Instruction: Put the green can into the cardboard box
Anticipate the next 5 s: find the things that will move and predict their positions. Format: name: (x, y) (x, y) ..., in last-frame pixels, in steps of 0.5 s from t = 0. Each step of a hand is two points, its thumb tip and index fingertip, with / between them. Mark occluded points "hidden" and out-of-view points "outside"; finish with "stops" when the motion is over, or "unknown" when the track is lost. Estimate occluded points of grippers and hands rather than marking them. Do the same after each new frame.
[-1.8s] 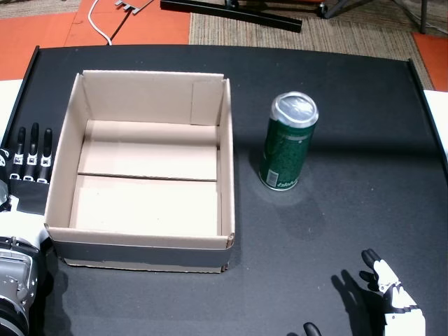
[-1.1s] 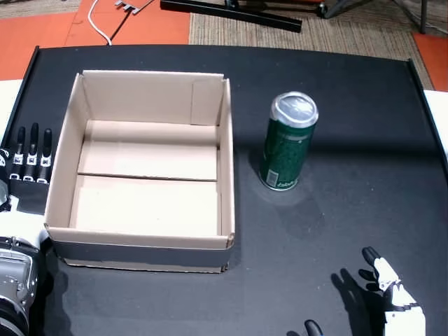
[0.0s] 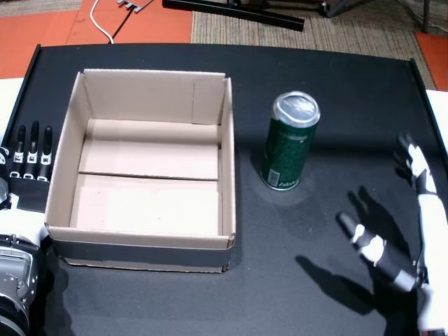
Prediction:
right robot hand: (340, 216)/(406, 135) (336, 174)/(373, 110) (291, 163)/(321, 104) (274, 165)/(304, 113) (265, 159)/(302, 117) (259, 150)/(301, 118) (249, 146)/(300, 114) (242, 147)/(297, 114) (245, 146)/(293, 114) (254, 137)/(276, 110) (264, 124)/(271, 109)

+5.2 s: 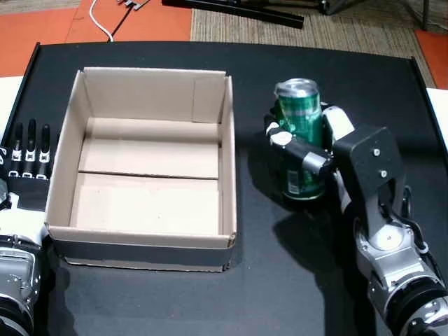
green can: (300, 139) (304, 134) (298, 90) (308, 3) hidden hidden hidden (139, 106) (169, 118) (158, 141) (167, 166)
cardboard box: (145, 169) (145, 169) (145, 169) (145, 169) (145, 169) (147, 169) (149, 169) (151, 169) (153, 169) (160, 166) (161, 166)
left robot hand: (3, 149)/(19, 124) (3, 149)/(19, 124) (4, 149)/(19, 124) (6, 147)/(21, 123) (6, 146)/(20, 123) (7, 146)/(21, 122) (8, 146)/(22, 122) (9, 145)/(24, 121) (11, 145)/(25, 121) (16, 145)/(30, 120) (17, 145)/(30, 120)
right robot hand: (268, 118)/(274, 109) (269, 113)/(275, 105) (258, 74)/(270, 65) (253, 1)/(280, 0) outside outside outside (105, 140)/(98, 72) (135, 145)/(136, 86) (132, 169)/(122, 111) (146, 194)/(132, 134)

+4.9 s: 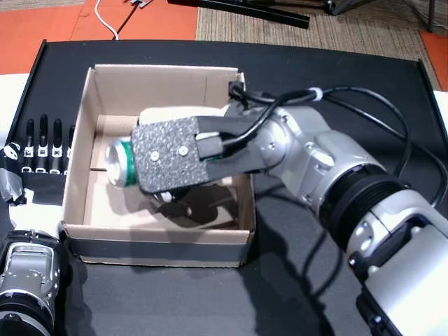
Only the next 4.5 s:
green can: (167, 164) (169, 174) (140, 187) (139, 200) (138, 216) stops
right robot hand: (148, 193)/(132, 133) (138, 195)/(133, 139) (116, 190)/(117, 127) (114, 164)/(120, 99) (102, 68)/(137, 0) outside (384, 43)/(439, 18) (420, 152)/(442, 106) (385, 224)/(417, 181) (363, 267)/(402, 226)

